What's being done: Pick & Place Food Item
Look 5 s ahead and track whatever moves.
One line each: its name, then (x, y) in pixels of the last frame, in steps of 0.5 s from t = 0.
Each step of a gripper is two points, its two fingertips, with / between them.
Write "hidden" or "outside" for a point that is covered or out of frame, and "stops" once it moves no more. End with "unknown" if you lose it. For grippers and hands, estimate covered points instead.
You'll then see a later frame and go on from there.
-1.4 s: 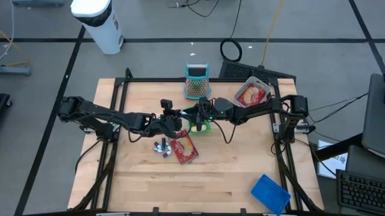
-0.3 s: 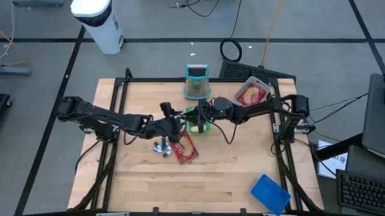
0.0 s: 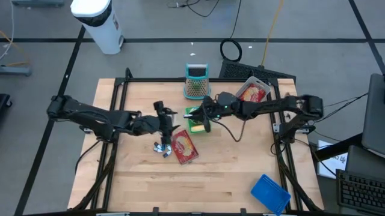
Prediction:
small blue bottle with white cap: (188, 116) (220, 142) (252, 169) (264, 183) (262, 189) (261, 192) stops
robot's left gripper: (178, 113)/(180, 124) (163, 107)/(167, 115) (161, 105)/(166, 113) (161, 104)/(166, 111) (162, 102)/(167, 110) (162, 102)/(167, 109) (162, 102)/(167, 110) (166, 119)/(168, 127) (156, 143)/(155, 151) stops
robot's right gripper: (189, 116)/(189, 114) (223, 140)/(223, 138) (254, 170)/(254, 168) (266, 187)/(267, 185) (266, 193)/(268, 190) (266, 191)/(268, 186) (240, 167)/(241, 161) (214, 136)/(216, 129) (214, 129)/(216, 123) stops

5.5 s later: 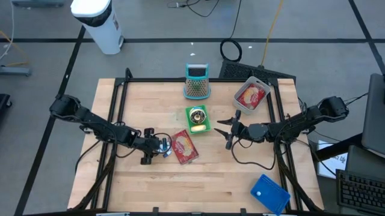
small green and white bottle: (160, 149) (163, 146) (168, 140) (180, 128) (192, 125) (193, 126) (192, 126) (192, 127) (193, 127) (197, 127) (212, 139)
robot's left gripper: (158, 145)/(158, 153) (158, 148)/(158, 151) (163, 138)/(163, 141) (182, 121)/(182, 124) (193, 123)/(193, 125) (193, 123)/(194, 126) (193, 124)/(193, 126) (193, 124)/(193, 127) (191, 123)/(192, 129) (183, 125)/(184, 135) (173, 123)/(173, 132)
robot's right gripper: (214, 127)/(216, 121) (214, 128)/(216, 121) (214, 127)/(216, 121) (212, 126)/(214, 120) (197, 129)/(200, 120) (188, 129)/(190, 122) (189, 129)/(190, 124) (189, 127)/(190, 125) (189, 128)/(190, 125) (193, 127)/(193, 124) (205, 136)/(206, 133)

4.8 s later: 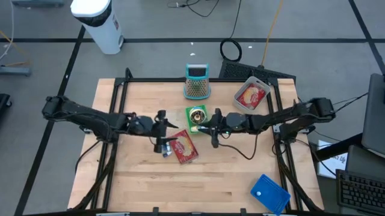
small green and white bottle: (202, 128) (228, 155) (254, 179) (265, 190) (267, 194) (266, 194) (266, 195) stops
robot's left gripper: (179, 128)/(178, 138) (164, 115)/(166, 124) (163, 114)/(164, 123) (163, 114)/(164, 123) (162, 113)/(163, 122) (162, 113)/(163, 122) (162, 113)/(163, 122) (162, 113)/(163, 122) (162, 113)/(163, 122) (161, 132)/(161, 139) (157, 136)/(156, 144)
robot's right gripper: (198, 129)/(199, 126) (222, 155)/(222, 152) (254, 187)/(253, 184) (266, 191)/(267, 190) (266, 190)/(267, 187) (265, 189)/(267, 186) (264, 189)/(266, 184) (259, 187)/(262, 180) (237, 176)/(237, 168) (212, 145)/(213, 136) (213, 135)/(213, 127)

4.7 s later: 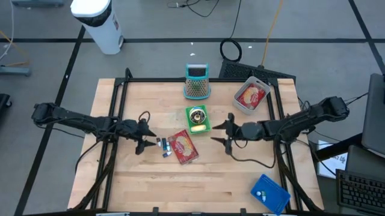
small navy bottle with white cap: (159, 142) (160, 141) (160, 141) (161, 140) (162, 139) (162, 138) (162, 137) (162, 137) (163, 136) (167, 132) (179, 126)
robot's left gripper: (156, 137)/(156, 144) (157, 136)/(156, 144) (158, 135)/(158, 143) (162, 133)/(162, 141) (161, 130)/(164, 137) (160, 132)/(164, 138) (160, 131)/(162, 139) (160, 132)/(163, 139) (160, 134)/(162, 139) (167, 131)/(168, 134) (179, 122)/(179, 125)

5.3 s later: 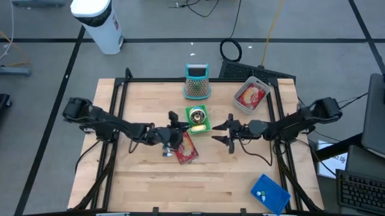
small navy bottle with white cap: (188, 126) (195, 125) (199, 126) (201, 128) (201, 129) (202, 129) (203, 129) (207, 134) (240, 169) (265, 188) (269, 187)
robot's left gripper: (189, 124)/(189, 126) (201, 125)/(201, 127) (199, 123)/(199, 126) (202, 127)/(201, 129) (203, 128)/(203, 131) (204, 128)/(203, 131) (203, 128)/(204, 133) (192, 125)/(194, 136) (180, 120)/(184, 129) stops
robot's right gripper: (211, 136)/(212, 128) (197, 134)/(197, 127) (198, 136)/(199, 130) (201, 129)/(202, 123) (201, 129)/(202, 123) (201, 129)/(202, 126) (201, 129)/(202, 126) (206, 134)/(206, 131) (240, 170)/(239, 167) (268, 190)/(267, 188) (270, 190)/(270, 189)

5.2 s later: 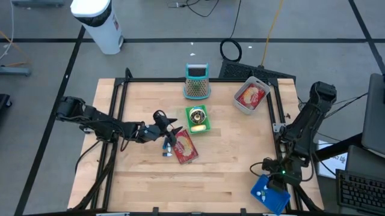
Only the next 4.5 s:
small navy bottle with white cap: (267, 185) (261, 185) stops
robot's left gripper: (178, 120)/(183, 127) (178, 120)/(183, 127) (178, 120)/(183, 127) (178, 120)/(183, 127) (168, 135)/(172, 142) (159, 130)/(166, 135) (161, 133)/(167, 139) (160, 134)/(167, 139) (153, 140)/(156, 148) (142, 151)/(138, 160)
robot's right gripper: (268, 188)/(268, 186) (267, 190)/(268, 185) (269, 194)/(269, 189) (248, 169)/(244, 159) (233, 136)/(235, 126) (226, 145)/(227, 134) stops

